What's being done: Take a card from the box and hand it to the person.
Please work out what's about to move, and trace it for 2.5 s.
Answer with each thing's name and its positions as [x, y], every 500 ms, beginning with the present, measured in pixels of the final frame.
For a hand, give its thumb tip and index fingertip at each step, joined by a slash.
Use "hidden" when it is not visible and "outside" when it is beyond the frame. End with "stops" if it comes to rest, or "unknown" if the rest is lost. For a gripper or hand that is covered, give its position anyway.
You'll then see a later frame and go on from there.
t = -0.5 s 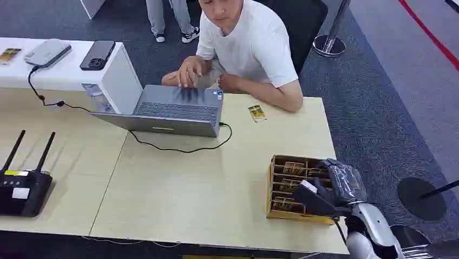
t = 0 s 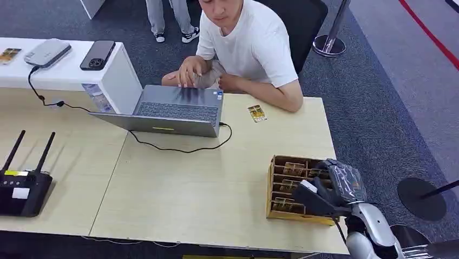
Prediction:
small yellow printed card: [318, 173] [321, 177] [321, 177] [316, 167] [310, 158] [304, 149]
five-fingered robot hand: [316, 179]/[318, 166] [318, 176]/[317, 169] [318, 176]/[317, 169] [314, 170]/[313, 163] [310, 163]/[310, 157] [306, 157]/[306, 151]
human hand on the left: [200, 75]/[194, 84] [200, 75]/[194, 84] [202, 73]/[194, 80] [201, 69]/[194, 77] [201, 65]/[194, 74] [200, 62]/[194, 71]
human hand on the right: [221, 77]/[218, 82] [221, 77]/[218, 82] [219, 79]/[216, 84] [250, 99]/[249, 105] [282, 119]/[282, 126] [313, 139]/[316, 147]

